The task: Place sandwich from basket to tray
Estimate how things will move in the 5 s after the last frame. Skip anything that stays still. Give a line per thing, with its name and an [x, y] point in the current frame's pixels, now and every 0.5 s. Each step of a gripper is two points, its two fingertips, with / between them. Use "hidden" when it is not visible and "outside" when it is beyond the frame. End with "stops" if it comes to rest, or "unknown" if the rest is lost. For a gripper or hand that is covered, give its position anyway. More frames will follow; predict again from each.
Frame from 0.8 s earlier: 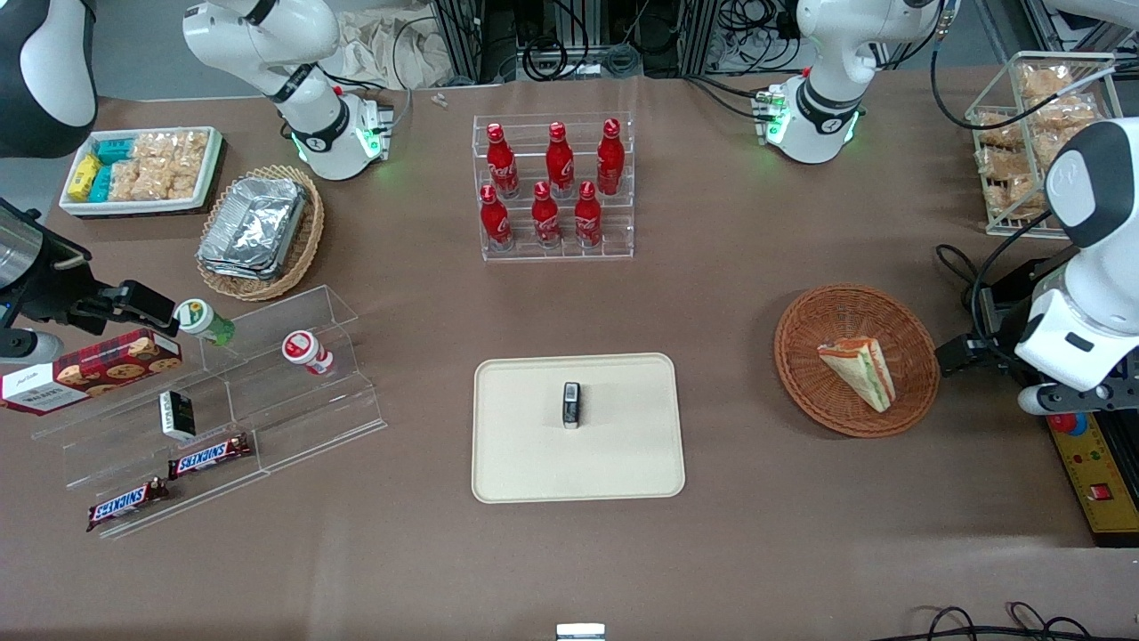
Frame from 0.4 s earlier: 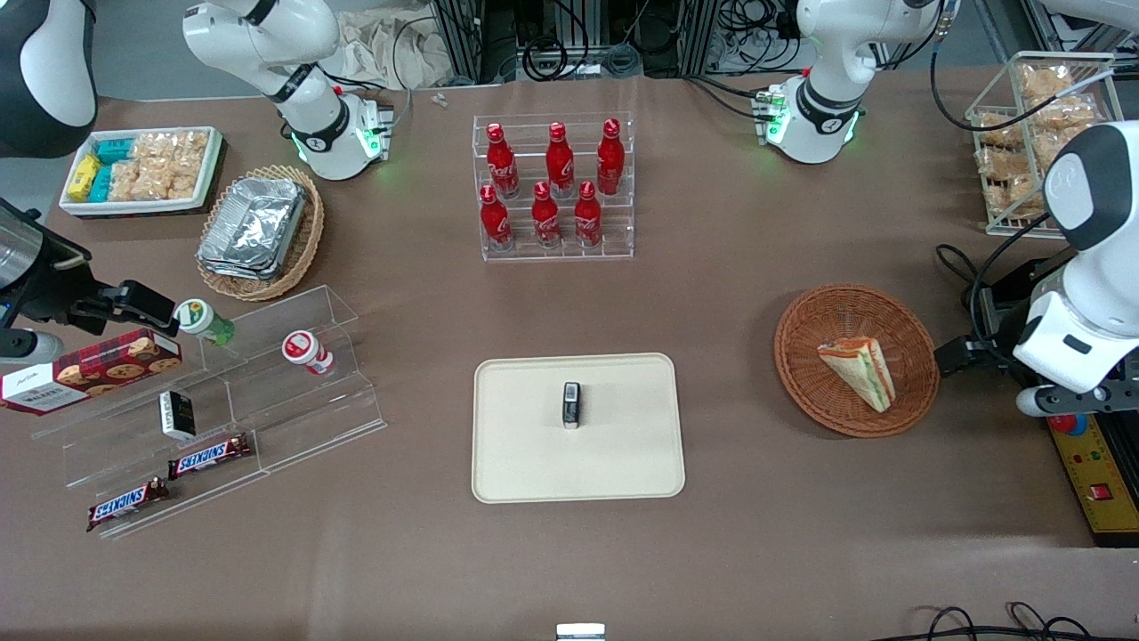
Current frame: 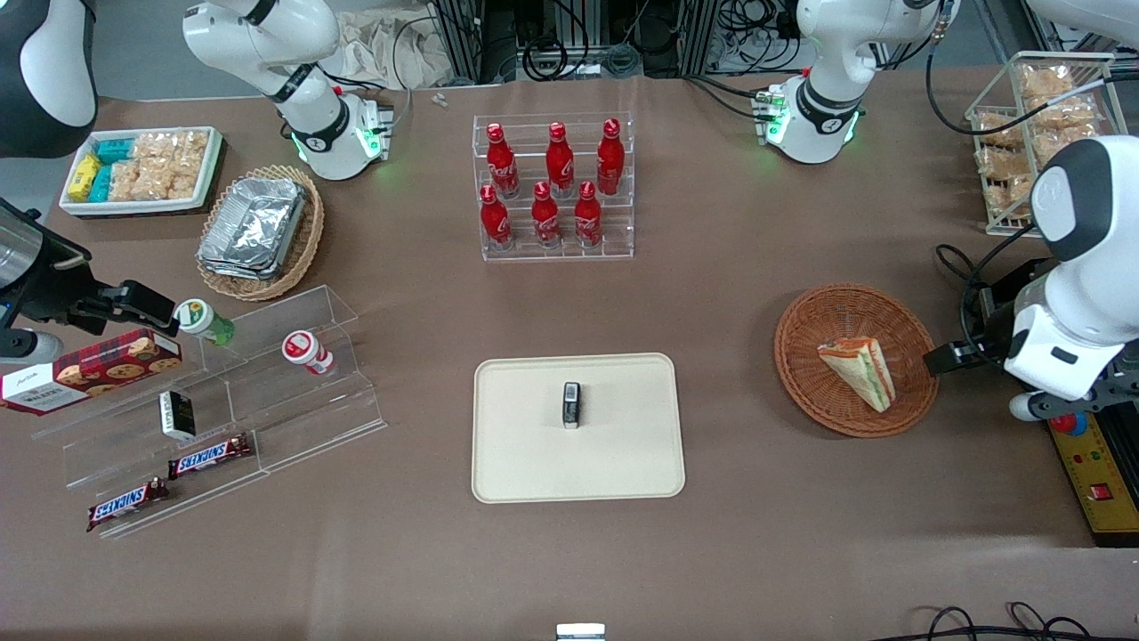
wrapped triangular sandwich: [861, 370] [861, 370] [861, 370] [861, 370] [861, 370] [863, 370] [870, 370] [877, 370] [911, 360] [911, 346] [785, 363]
gripper: [932, 371]/[992, 355] [905, 372]/[941, 332] [878, 377]/[908, 339] [859, 367]/[888, 332] [858, 369]/[887, 333] [851, 370]/[879, 336] [848, 371]/[872, 341] [856, 366]/[865, 354] [893, 349]/[901, 342] [937, 324]/[949, 318] [764, 344]/[776, 341]

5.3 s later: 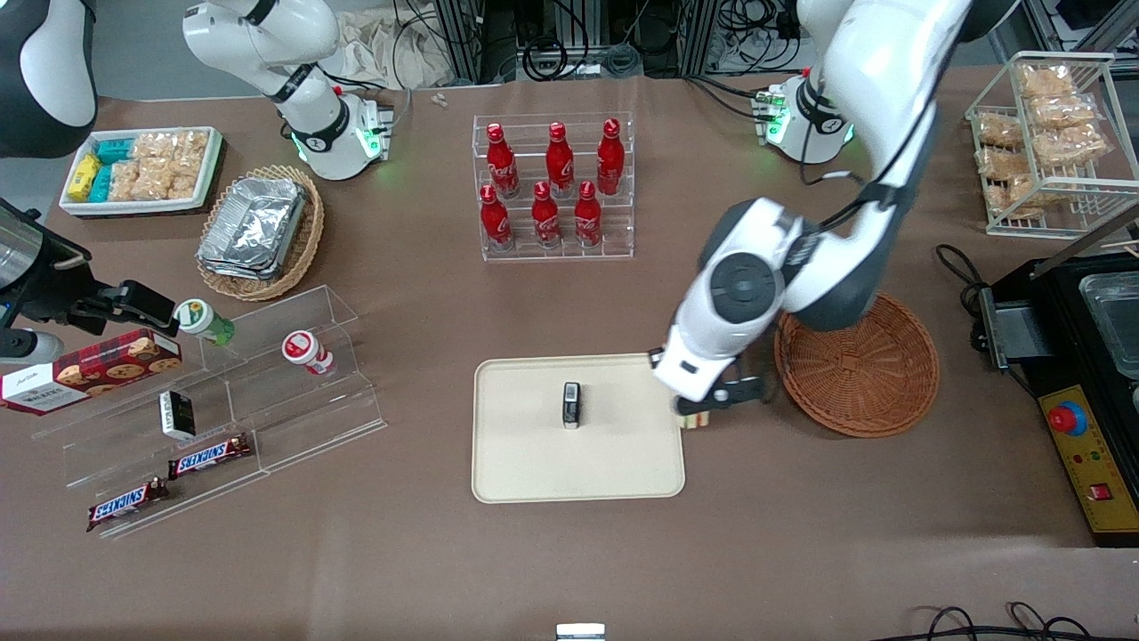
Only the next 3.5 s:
wrapped triangular sandwich: [690, 388] [665, 408] [660, 414] stops
gripper: [677, 367]/[688, 364] [648, 392]/[658, 390] [653, 399]/[663, 397] [647, 400]/[669, 396] [633, 403]/[681, 394] [658, 423]/[709, 409] [778, 392]/[835, 366] [875, 347]/[932, 328]

